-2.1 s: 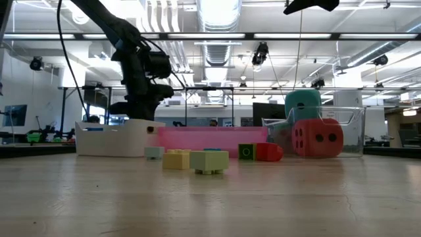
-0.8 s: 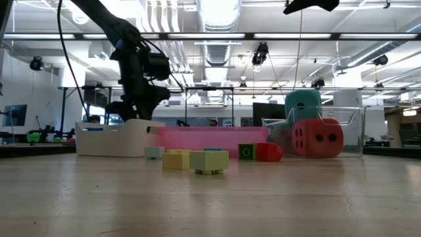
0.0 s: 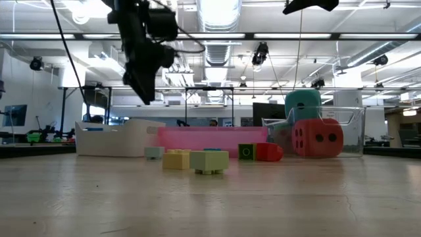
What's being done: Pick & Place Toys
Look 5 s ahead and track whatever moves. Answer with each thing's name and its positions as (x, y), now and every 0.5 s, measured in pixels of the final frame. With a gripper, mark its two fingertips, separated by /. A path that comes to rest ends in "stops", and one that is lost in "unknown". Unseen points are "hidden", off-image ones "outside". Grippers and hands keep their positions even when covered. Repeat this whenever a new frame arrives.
pale grey-blue toy brick: (154, 153) (154, 153) (154, 153) (154, 152) (153, 151) (150, 150) (145, 149) (141, 151) (140, 138) (144, 98) (136, 81)
robot's left gripper: (147, 105)/(152, 100) (162, 107)/(157, 104) (161, 121)/(158, 119) (167, 122)/(160, 121) (165, 140)/(157, 143) (160, 151)/(150, 156) (151, 154)/(140, 158) (145, 156)/(142, 157) (146, 143)/(145, 142) (153, 95)/(153, 91) (138, 93)/(139, 90)

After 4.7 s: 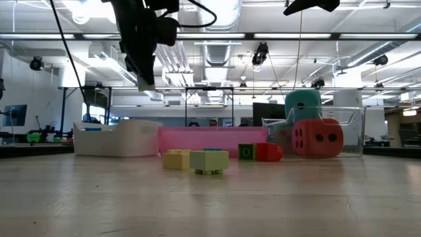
pale grey-blue toy brick: (146, 82) (130, 80) (125, 93) hidden hidden hidden hidden hidden hidden hidden hidden
robot's left gripper: (151, 87)/(151, 84) (131, 88)/(133, 86) (122, 95)/(126, 94) (128, 120)/(132, 119) (127, 131)/(131, 131) (128, 131)/(133, 131) (122, 136)/(127, 136) (124, 138)/(129, 138) (122, 139)/(131, 137) (122, 132)/(139, 129) (140, 98)/(153, 91)
robot's right gripper: outside/(284, 14) outside/(284, 14) outside/(284, 14) outside/(284, 13) outside/(284, 13) outside/(284, 13) outside/(285, 18) outside/(286, 21) outside/(284, 19) outside/(284, 19) (273, 12)/(290, 37)

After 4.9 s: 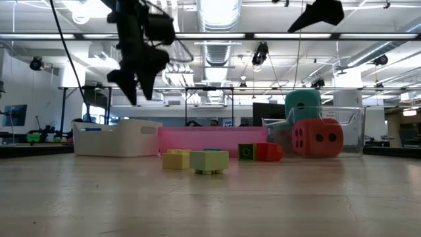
robot's left gripper: (134, 106)/(148, 100) (145, 75)/(156, 61) (146, 58)/(155, 37) (146, 59)/(154, 38) (150, 57)/(158, 36) stops
robot's right gripper: (274, 4)/(288, 31) (270, 38)/(288, 57) (259, 84)/(275, 93) (256, 109)/(270, 113) (257, 121)/(267, 123) (260, 138)/(266, 136) (258, 138)/(268, 137) (257, 140)/(267, 135) (265, 151)/(275, 143) (263, 150)/(270, 144) (266, 150)/(269, 146)

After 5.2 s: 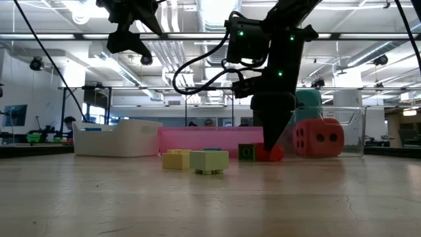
red toy brick: (268, 152) (266, 151) (265, 149) (262, 140) (248, 85) (234, 37) hidden hidden hidden hidden hidden
olive green toy brick: (247, 152) (243, 155) (240, 158) (237, 161) stops
robot's left gripper: (150, 57)/(160, 35) (150, 57)/(160, 35) (150, 56)/(160, 35) (150, 56)/(160, 34) (150, 51)/(158, 27) (180, 3)/outside outside outside outside outside outside
robot's right gripper: (268, 152)/(270, 147) (270, 152)/(271, 150) (273, 151)/(273, 151) (269, 139)/(269, 139) (262, 95)/(262, 95) (230, 14)/(230, 14) outside outside stops

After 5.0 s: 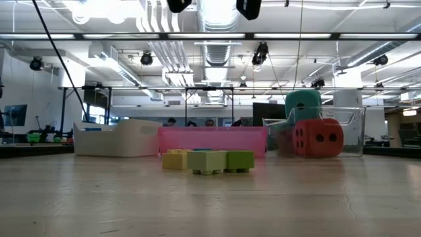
red toy brick: hidden hidden hidden hidden hidden (161, 32) (133, 87) (132, 111) (137, 118) (138, 125) (139, 127)
robot's left gripper: outside outside outside outside outside (168, 35)/(171, 24) (134, 90)/(141, 86) (132, 116)/(140, 114) (140, 126)/(148, 124) (139, 128)/(147, 127) (135, 130)/(148, 127)
robot's right gripper: outside outside outside outside outside outside/(218, 1) outside/(219, 3) outside/(219, 6) outside/(219, 6) outside/(220, 10) outside/(222, 14)

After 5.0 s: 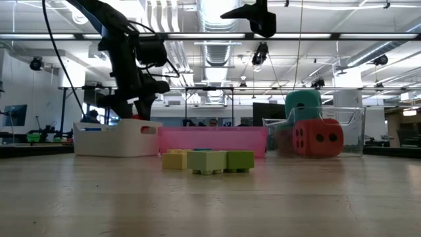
yellow toy brick: (178, 159) (178, 159) (178, 159) (178, 159) (178, 159) (178, 159) (178, 159) (178, 159) (178, 159) (178, 160) (180, 147)
robot's left gripper: (135, 130)/(148, 127) (129, 131)/(148, 127) (128, 130)/(147, 126) (143, 103)/(159, 96) (152, 82)/(146, 62) (169, 91)/(153, 69) (181, 134)/(164, 127) (186, 156)/(164, 156) (191, 155)/(172, 160) (185, 157)/(175, 158) (185, 155)/(178, 155)
robot's right gripper: outside/(222, 14) outside/(222, 16) outside/(222, 16) outside/(228, 25) (266, 21)/(277, 41) (285, 11)/(296, 31) (298, 33)/(310, 51) (293, 29)/(305, 49) stops

